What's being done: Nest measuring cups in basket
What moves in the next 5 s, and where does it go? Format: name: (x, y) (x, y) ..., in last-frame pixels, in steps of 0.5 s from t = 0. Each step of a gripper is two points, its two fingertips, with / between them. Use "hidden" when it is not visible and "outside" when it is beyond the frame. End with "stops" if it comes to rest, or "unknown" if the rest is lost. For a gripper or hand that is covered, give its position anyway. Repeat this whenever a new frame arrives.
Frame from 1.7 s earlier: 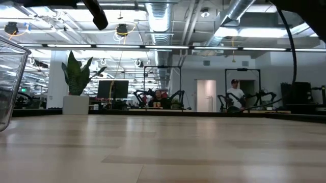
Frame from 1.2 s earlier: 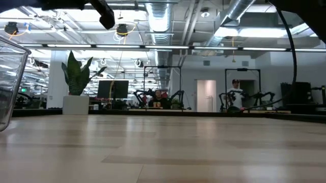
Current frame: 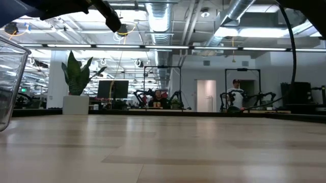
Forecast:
robot's right gripper: (36, 9)/(37, 9) outside outside outside outside outside/(65, 6) (124, 12)/(133, 18) (164, 28)/(167, 29) (163, 26)/(166, 28) (161, 26)/(165, 27) (158, 24)/(162, 26)

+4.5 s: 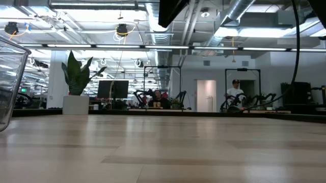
clear plastic bin: (10, 80) (13, 81) (15, 82) stops
robot's right gripper: (161, 26)/(165, 27) (158, 24)/(162, 26) (156, 23)/(160, 25) (155, 23)/(160, 25) (155, 23)/(160, 25) (155, 23)/(160, 25) (156, 23)/(160, 25) (156, 23)/(160, 25) (156, 23)/(161, 25) (148, 14)/(154, 21) outside

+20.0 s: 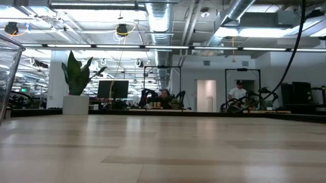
robot's left gripper: outside outside outside outside outside outside outside outside (73, 1)/outside (77, 17)/(71, 12) (83, 51)/(78, 47)
robot's right gripper: outside outside outside outside outside outside outside (265, 2)/(249, 15) (254, 33)/(243, 43) (256, 39)/(246, 49) (257, 50)/(248, 60)

